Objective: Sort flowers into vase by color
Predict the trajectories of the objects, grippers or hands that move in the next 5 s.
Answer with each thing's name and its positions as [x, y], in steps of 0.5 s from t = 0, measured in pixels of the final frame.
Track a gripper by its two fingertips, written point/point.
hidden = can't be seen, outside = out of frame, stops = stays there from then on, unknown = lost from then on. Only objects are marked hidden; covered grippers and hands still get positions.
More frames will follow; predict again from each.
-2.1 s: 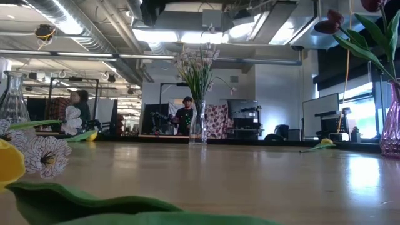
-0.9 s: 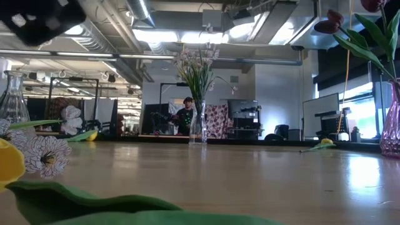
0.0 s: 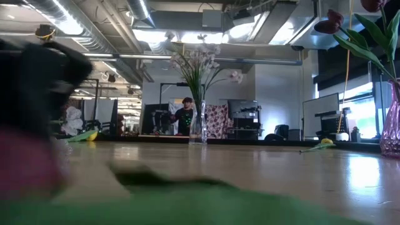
red tulip with green leaves: [141, 199] [245, 149] [251, 154] [244, 157] [236, 116] hidden hidden [396, 22] [393, 27] [388, 37] [386, 44]
yellow tulip: hidden [16, 170] [20, 161] stops
robot's left gripper: [65, 188]/outside [193, 131]/[193, 132] [197, 129]/[197, 130] [165, 65]/[159, 53] [179, 28]/[175, 7] outside outside outside outside [208, 18]/[210, 8] [108, 34]/[112, 18]
robot's right gripper: outside outside [285, 20]/[273, 41] [273, 142]/[261, 140] [265, 160]/[265, 160] outside outside outside outside [387, 5]/[371, 15] outside

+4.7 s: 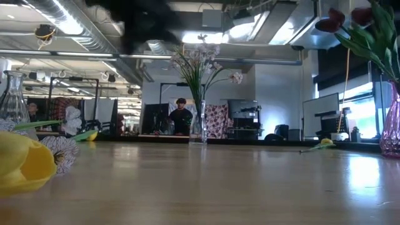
white flower bunch: [41, 141] [41, 141] [41, 141] [43, 141] [69, 135] hidden hidden [196, 28] [201, 33] [206, 33] [211, 21]
yellow tulip: [21, 159] [21, 159] [21, 159] [22, 159] [16, 166] [11, 166] [11, 162] stops
robot's left gripper: [183, 38]/[186, 26] outside/[2, 33] outside outside outside [118, 52]/[118, 51] outside outside outside [200, 7]/outside [172, 9]/[173, 0]
robot's right gripper: outside/[380, 17] outside outside outside outside outside outside outside outside outside outside

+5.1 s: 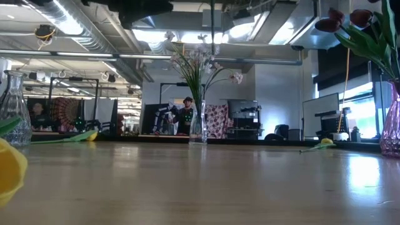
white flower bunch: [212, 19] [214, 19] [211, 18] [207, 16] [202, 15] [198, 14] [200, 16] [206, 17] [213, 32] [214, 44] [210, 48]
robot's left gripper: [172, 7]/outside [165, 3]/outside [145, 33]/[149, 25] [147, 45]/[152, 39] [147, 47]/[152, 41] [155, 33]/[156, 24] outside [157, 0]/outside [171, 45]/[173, 38] [169, 71]/[173, 67] [169, 83]/[173, 80]
robot's right gripper: outside outside outside [210, 31]/[210, 31] [207, 19]/[207, 19] outside outside outside [208, 30]/[209, 31] [210, 47]/[210, 47] [203, 42]/[204, 42]

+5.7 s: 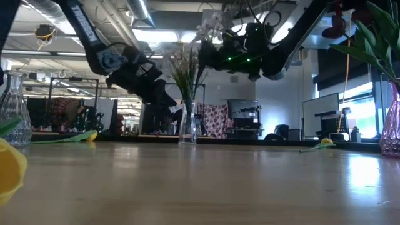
white flower bunch: [205, 55] [201, 68] [200, 74] [201, 71] stops
yellow tulip: [9, 162] [9, 162] [9, 162] [9, 162] [9, 162] [13, 172] [34, 158] [105, 77] [86, 24] [65, 30] [44, 35]
slim clear glass vase: [188, 123] [195, 123] [199, 122] stops
white flower bunch with grassy leaves: [186, 77] [191, 76] [195, 75] stops
robot's left gripper: [173, 104]/[176, 103] [189, 107]/[190, 105] [182, 104]/[182, 102] [152, 90]/[146, 85] outside outside outside [145, 64]/[145, 63] outside outside outside
robot's right gripper: [198, 57]/[198, 57] [194, 80]/[194, 80] [193, 93]/[198, 94] [207, 70]/[215, 72] [228, 40]/[236, 41] [249, 16]/[257, 21] [257, 25]/[264, 32] [275, 9]/[278, 17] [279, 30]/[280, 39] [275, 25]/[276, 36] [273, 22]/[275, 35]

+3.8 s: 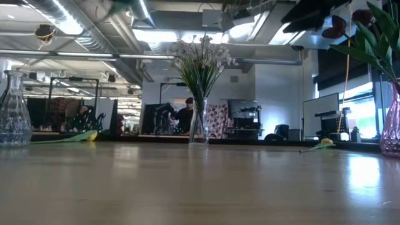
yellow tulip: [94, 22] [73, 27] [53, 33] [38, 38] [45, 38] [47, 41] [41, 48] [36, 55] stops
robot's left gripper: [132, 4]/[132, 4] outside outside outside outside outside [71, 5]/[70, 4] [32, 19]/[27, 9] [41, 7]/outside outside [126, 44]/[131, 44]
robot's right gripper: [281, 23]/[282, 33] [277, 28]/[277, 38] [273, 22]/[275, 34] [274, 21]/[275, 35] [275, 22]/[276, 35] [275, 20]/[275, 33] [275, 16]/[274, 31] [275, 16]/[275, 31] [269, 15]/[269, 31] [255, 13]/[255, 27] [258, 21]/[258, 34]

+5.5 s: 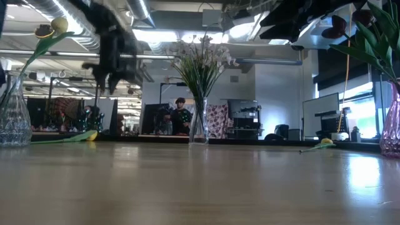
yellow tulip: [36, 58] [36, 58] [36, 58] [36, 58] [34, 55] [27, 49] [32, 57] [36, 57] stops
yellow tulip: [75, 138] [75, 138] [75, 138] [75, 138] [81, 134] [106, 96] [111, 13] hidden [49, 30] [21, 30] [30, 32]
robot's left gripper: [105, 89]/[111, 91] [97, 112]/[105, 116] [100, 121]/[107, 125] [76, 133]/[83, 139] [87, 136]/[87, 136] [123, 95]/[123, 95] outside outside outside outside outside
robot's right gripper: [260, 25]/[260, 38] [260, 27]/[260, 39] [267, 38]/[265, 47] [278, 51]/[275, 60] [280, 53]/[276, 61] [280, 53]/[276, 61] [276, 51]/[275, 61] [271, 49]/[274, 60] [263, 39]/[267, 51] stops

